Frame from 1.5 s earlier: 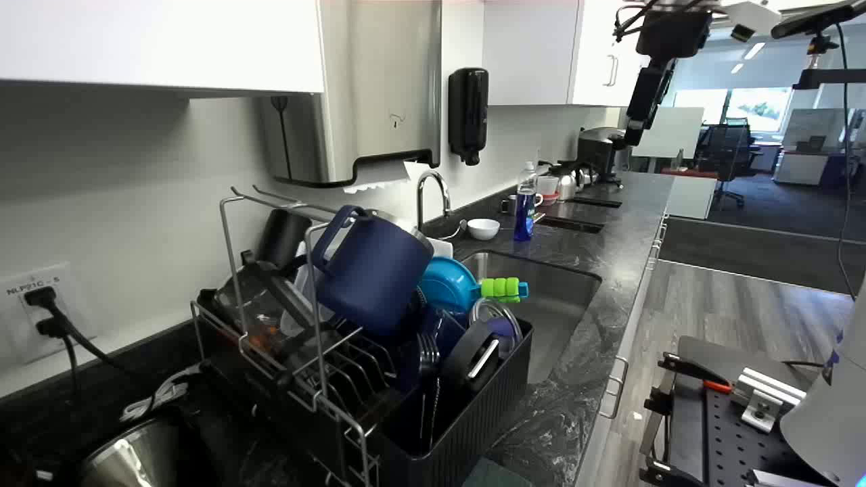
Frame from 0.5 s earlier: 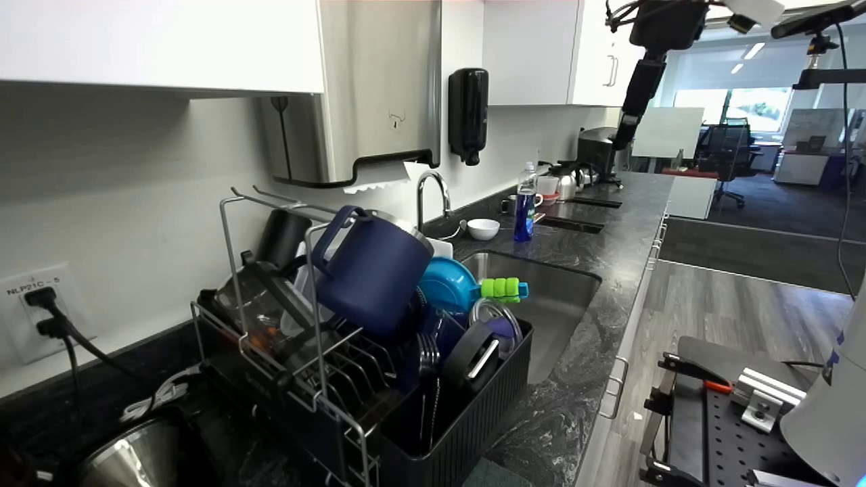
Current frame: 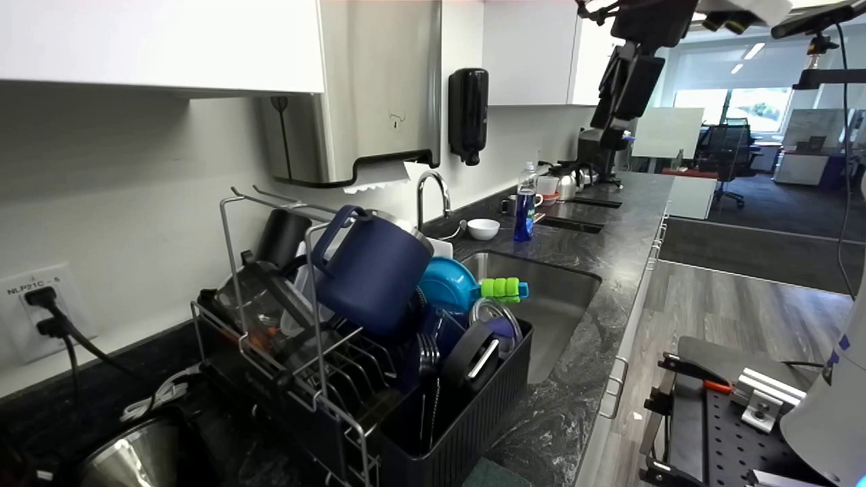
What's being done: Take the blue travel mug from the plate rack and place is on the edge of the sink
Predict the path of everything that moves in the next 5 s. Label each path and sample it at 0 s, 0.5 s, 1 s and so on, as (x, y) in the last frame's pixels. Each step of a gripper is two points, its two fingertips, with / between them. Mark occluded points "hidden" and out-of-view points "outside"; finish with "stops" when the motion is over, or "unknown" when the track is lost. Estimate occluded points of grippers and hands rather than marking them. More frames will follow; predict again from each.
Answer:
gripper: (595, 125)/(604, 144) (550, 150)/(571, 166) (518, 176)/(551, 188) (506, 182)/(543, 191) (504, 182)/(542, 190) (475, 180)/(530, 181) (453, 193)/(519, 199) (442, 211)/(511, 225) (435, 220)/(501, 237) (418, 224)/(479, 240) (411, 254)/(474, 271)

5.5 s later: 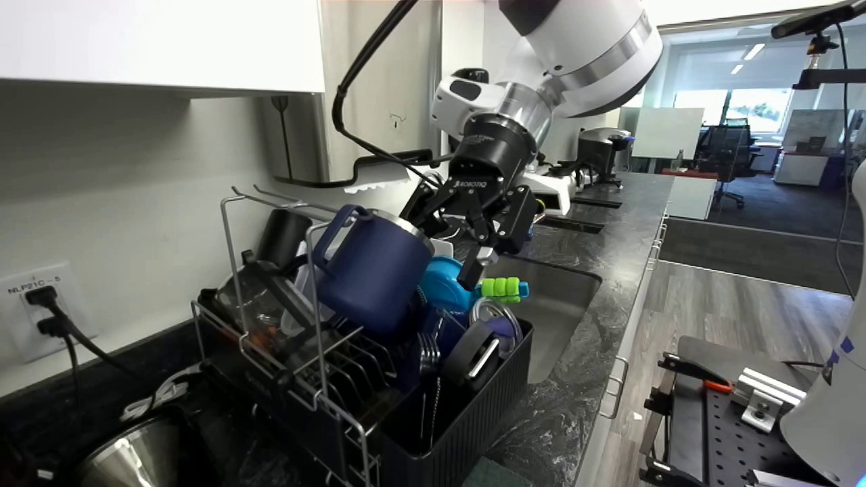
blue travel mug: (372, 272) (378, 275) (378, 276) (389, 268) (423, 244) (448, 219) (465, 202) (483, 201) (498, 205) (516, 212) (538, 216)
gripper: (402, 268)/(463, 286) (412, 287)/(439, 296) (419, 288)/(425, 290) (423, 287)/(429, 289) (467, 251)/(475, 253) (489, 223)/(497, 224) (493, 205)/(499, 206) (505, 201)/(509, 202) (514, 206)/(517, 206) (527, 212)/(529, 212) (549, 215)/(551, 216)

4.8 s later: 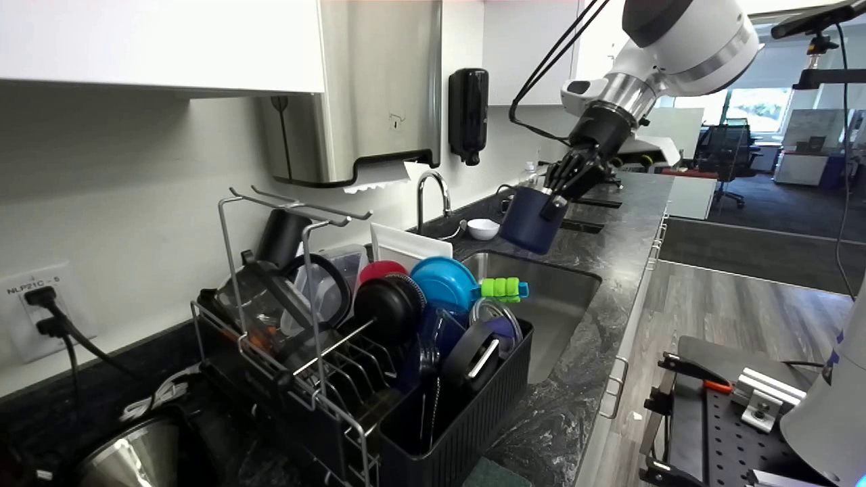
blue travel mug: (532, 219) (546, 215) (558, 226) (564, 236) (566, 241) (566, 241) (565, 241) (565, 247) (577, 254) (589, 262) (598, 270)
gripper: (542, 218)/(545, 218) (554, 210)/(555, 211) (563, 224)/(564, 225) (570, 237)/(571, 238) (570, 237)/(571, 238) (570, 237)/(571, 237) (570, 237)/(571, 237) (564, 246)/(564, 247) (581, 259)/(580, 260) (585, 259)/(584, 260) (590, 273)/(589, 274)

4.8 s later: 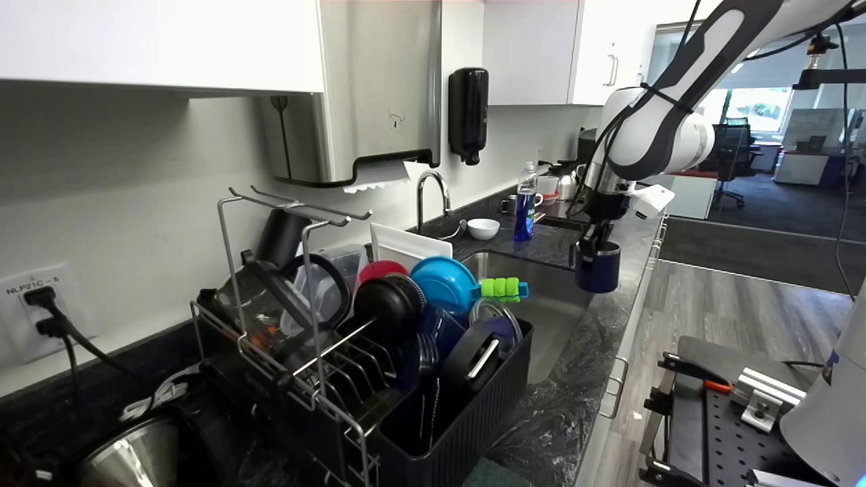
blue travel mug: (597, 266) (600, 275) (602, 281) stops
gripper: (588, 267)/(587, 269) (594, 278)/(592, 279) (592, 280)/(590, 281) (592, 275)/(590, 276) (597, 275)/(595, 276) (598, 276)/(596, 277) (599, 283)/(597, 283) (595, 283)/(594, 284) (596, 282)/(589, 285) (602, 276)/(584, 286) (605, 260)/(586, 274)

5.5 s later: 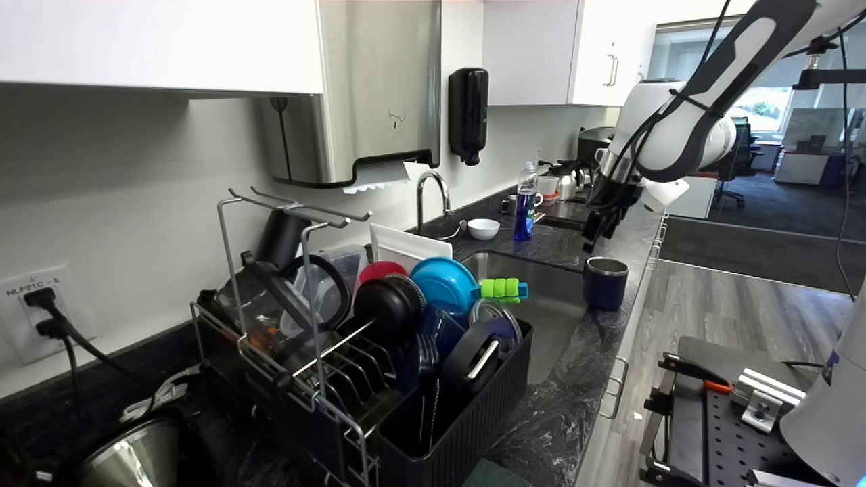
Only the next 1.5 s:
gripper: (605, 236)/(588, 250) (588, 200)/(572, 212) (551, 184)/(537, 192) (541, 186)/(528, 192)

